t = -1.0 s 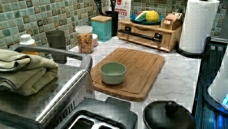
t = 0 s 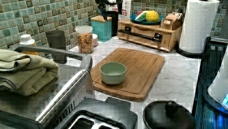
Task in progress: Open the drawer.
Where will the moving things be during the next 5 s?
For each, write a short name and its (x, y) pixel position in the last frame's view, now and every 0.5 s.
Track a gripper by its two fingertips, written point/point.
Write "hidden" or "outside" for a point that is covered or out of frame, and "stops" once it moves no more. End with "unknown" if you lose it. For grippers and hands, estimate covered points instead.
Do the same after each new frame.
black robot gripper: (106, 20)/(120, 14) (110, 21)/(122, 15) (118, 24)/(129, 18) (128, 29)/(138, 24) (132, 31)/(142, 26) (129, 32)/(139, 26) (127, 34)/(136, 28) (127, 36)/(137, 30) (131, 41)/(140, 36) (134, 45)/(144, 39) (133, 47)/(144, 41)

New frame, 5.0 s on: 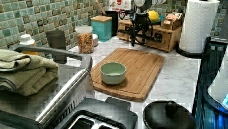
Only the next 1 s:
wooden drawer with black handle: (149, 32) (148, 33) (142, 36)
black robot gripper: (133, 47)/(144, 41) (131, 47)/(142, 42) (123, 52)/(134, 46)

